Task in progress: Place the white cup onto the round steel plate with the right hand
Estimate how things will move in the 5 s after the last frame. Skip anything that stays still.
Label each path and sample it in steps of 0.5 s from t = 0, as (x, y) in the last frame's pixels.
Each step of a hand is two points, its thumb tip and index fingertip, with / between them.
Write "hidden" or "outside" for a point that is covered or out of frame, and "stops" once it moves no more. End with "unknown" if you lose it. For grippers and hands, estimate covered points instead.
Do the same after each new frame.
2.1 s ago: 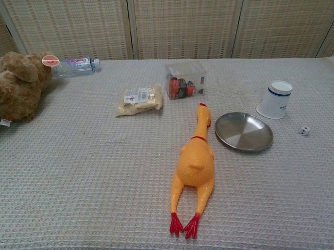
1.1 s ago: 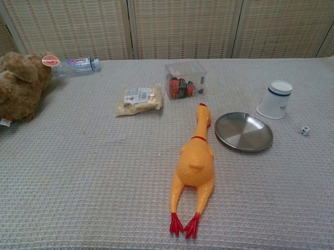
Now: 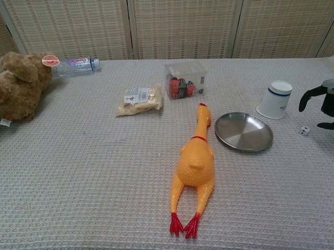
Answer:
small white die: (305, 131) (305, 131) (305, 131) (305, 131) (305, 131) (306, 132) (300, 126) (284, 122) (265, 130) (260, 134) (260, 134)
five-fingered robot hand: (318, 125)/(301, 110) (315, 132)/(301, 119) (311, 135)/(299, 125) (308, 135)/(298, 127) (310, 135)/(303, 128) (309, 135)/(304, 128) (304, 128)/(300, 121) (291, 121)/(285, 111) (281, 113)/(273, 99) (287, 103)/(277, 84) (288, 102)/(277, 81)

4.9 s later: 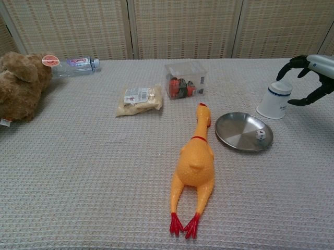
white cup with blue stripe: (275, 101) (275, 101) (275, 101) (275, 101) (273, 95) (249, 108) (252, 113) (255, 109) (258, 111) (258, 116) (250, 114)
five-fingered robot hand: (289, 102)/(278, 80) (287, 106)/(277, 85) (282, 99)/(272, 77) (276, 106)/(266, 81) (272, 93)/(273, 77) (253, 104)/(251, 89) (255, 109)/(252, 94) (257, 105)/(254, 90) (258, 107)/(255, 92) (254, 113)/(250, 98) (242, 112)/(240, 97)

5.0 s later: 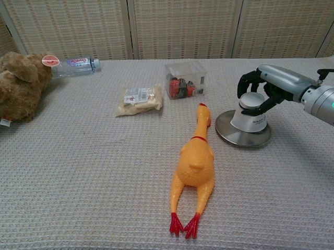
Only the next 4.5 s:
white cup with blue stripe: (250, 114) (241, 117) (252, 116) (244, 122) (251, 119) (250, 118) (256, 112) (276, 106) (310, 105) (321, 107)
round steel plate: (243, 128) (243, 129) (245, 128) (244, 129) (247, 126) (250, 124) stops
five-fingered robot hand: (242, 112)/(240, 97) (229, 118)/(226, 105) (241, 115)/(241, 104) (235, 119)/(234, 110) (240, 118)/(240, 109) (237, 116)/(238, 109) (242, 112)/(244, 102) (261, 108)/(263, 96) (296, 108)/(299, 94) (309, 109)/(310, 94)

